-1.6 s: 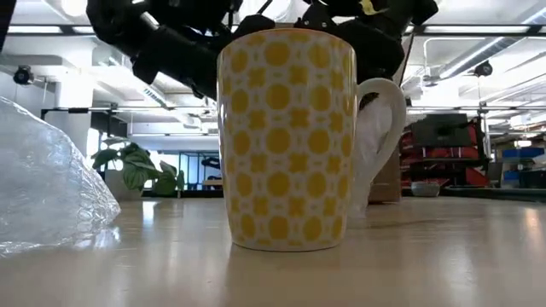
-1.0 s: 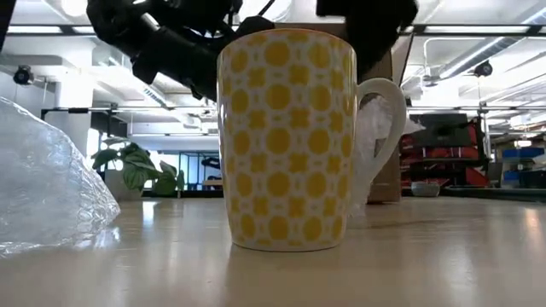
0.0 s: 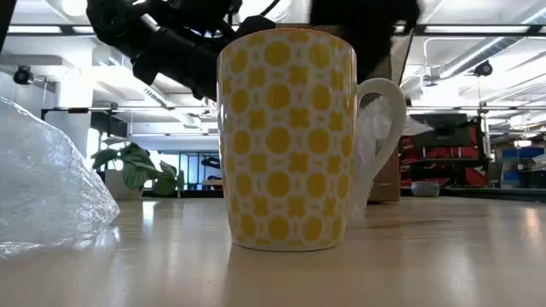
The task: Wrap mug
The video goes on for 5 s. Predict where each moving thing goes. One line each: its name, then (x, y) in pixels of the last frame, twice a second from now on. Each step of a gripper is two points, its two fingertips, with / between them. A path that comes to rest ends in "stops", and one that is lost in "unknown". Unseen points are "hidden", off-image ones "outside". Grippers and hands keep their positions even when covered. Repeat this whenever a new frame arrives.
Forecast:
bubble-wrapped mug: (331, 157) (328, 157) (324, 158) (321, 159) (321, 159) (324, 159) (324, 160) (322, 160) (319, 160) (315, 159) (314, 159)
left gripper: (286, 145)/(294, 138) (282, 141)/(291, 133) (277, 136)/(289, 128) (273, 132)/(286, 124) (277, 120)/(292, 112) (294, 143)/(303, 136) (294, 143)/(303, 136) (247, 149)/(269, 141) (253, 151)/(270, 143) (259, 153)/(271, 145) (267, 136)/(283, 128)
right gripper: (333, 109)/(316, 104) (337, 118)/(322, 113) (341, 127)/(328, 123) (346, 136)/(334, 132) (345, 134)/(332, 129) (340, 119)/(322, 115) (348, 124)/(333, 119) (348, 143)/(336, 138) (340, 139)/(329, 134) (333, 136)/(321, 130) (331, 133)/(320, 128)

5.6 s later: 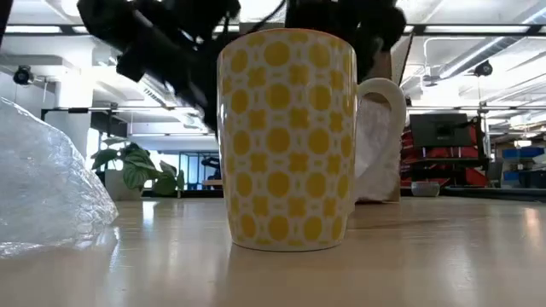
left gripper: (252, 162)/(269, 153) (262, 130)/(279, 122) (274, 140)/(285, 133) (277, 143)/(287, 136) (263, 149)/(276, 141) (240, 158)/(259, 149) (252, 153)/(266, 144) (260, 153)/(272, 145) (265, 155)/(275, 148) stops
right gripper: (328, 111)/(311, 107) (325, 125)/(312, 121) (322, 123)/(308, 119) (325, 108)/(308, 103) (326, 117)/(311, 113) (322, 134)/(309, 130) (320, 141)/(309, 136) (317, 136)/(306, 132) (312, 129)/(301, 125) (305, 133)/(293, 128) (319, 114)/(303, 110)

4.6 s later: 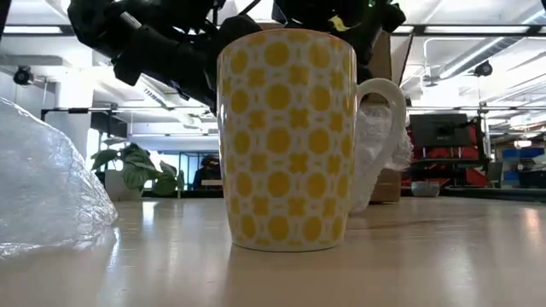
bubble-wrapped mug: (331, 158) (332, 158) (332, 159) (335, 159) (339, 159) (343, 159) (348, 159) (350, 159) (343, 159) (336, 159) (330, 162)
left gripper: (264, 155)/(274, 148) (266, 155)/(276, 148) (266, 155)/(276, 148) (263, 141)/(277, 134) (276, 142)/(289, 134) (287, 149)/(298, 141) (289, 149)/(299, 141) (290, 149)/(300, 141) (290, 149)/(300, 141) (290, 149)/(300, 141) (290, 125)/(304, 117)
right gripper: (303, 135)/(292, 130) (322, 109)/(305, 105) (341, 124)/(328, 119) (342, 140)/(330, 135) (343, 143)/(331, 138) (345, 144)/(332, 139) (347, 146)/(335, 140) (350, 144)/(337, 139) (351, 132)/(336, 127) (351, 120)/(335, 115) (356, 133)/(342, 128)

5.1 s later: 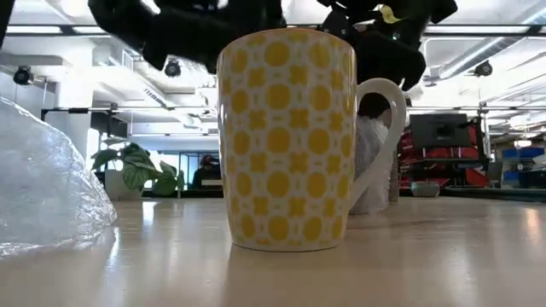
left gripper: (290, 119)/(305, 111) (300, 141)/(310, 134) (300, 141)/(310, 134) (300, 141)/(310, 134) (300, 141)/(310, 134) (300, 141)/(310, 134) (300, 141)/(310, 134) (296, 141)/(306, 134) stops
right gripper: (357, 136)/(344, 132) (354, 132)/(341, 128) (352, 136)/(340, 132) (348, 142)/(336, 136) (336, 141)/(324, 136) (334, 141)/(323, 136) (349, 141)/(337, 136) (347, 127)/(334, 123) (343, 139)/(331, 134) (355, 141)/(343, 135) (352, 119)/(338, 115)

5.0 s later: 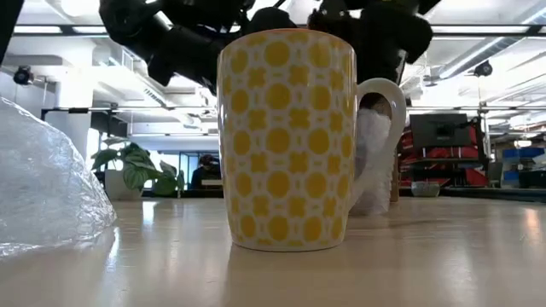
bubble-wrapped mug: (330, 161) (330, 162) (334, 162) (334, 161) (334, 160) (334, 160) (366, 44) (335, 4) hidden hidden hidden
left gripper: (295, 141)/(305, 134) (296, 141)/(305, 134) (295, 140)/(305, 133) (296, 141)/(305, 134) (296, 141)/(305, 134) (296, 141)/(305, 134) (279, 81)/(266, 87) (254, 53)/(237, 59) (246, 55)/(231, 60) (249, 53)/(232, 58) (217, 70)/(211, 64)
right gripper: (352, 119)/(338, 115) (357, 143)/(344, 138) (363, 135)/(343, 130) (363, 130)/(337, 125) (375, 107)/(343, 102) (370, 151)/(343, 141) (377, 46)/(352, 37) outside (331, 55)/(314, 51) (326, 58)/(309, 54) (322, 60)/(305, 55)

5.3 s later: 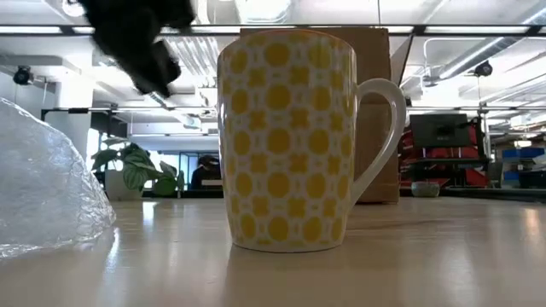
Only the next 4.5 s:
yellow patterned mug: (300, 139) (300, 139) (300, 139) (336, 114) (415, 111) (472, 137) (505, 166) stops
left gripper: (166, 97)/(177, 75) (129, 111)/(154, 82) (106, 115)/(142, 83) (92, 111)/(139, 78) (83, 110)/(136, 76) (84, 110)/(137, 74) (88, 110)/(138, 73) (72, 105)/(128, 73) (66, 102)/(124, 72) (66, 101)/(122, 72)
right gripper: outside outside (312, 58)/(286, 53) (343, 64)/(323, 58) (417, 91)/(405, 84) (474, 125)/(464, 118) (509, 157)/(499, 150) (383, 53)/(373, 45) (240, 83)/(238, 74) (86, 200)/(97, 190)

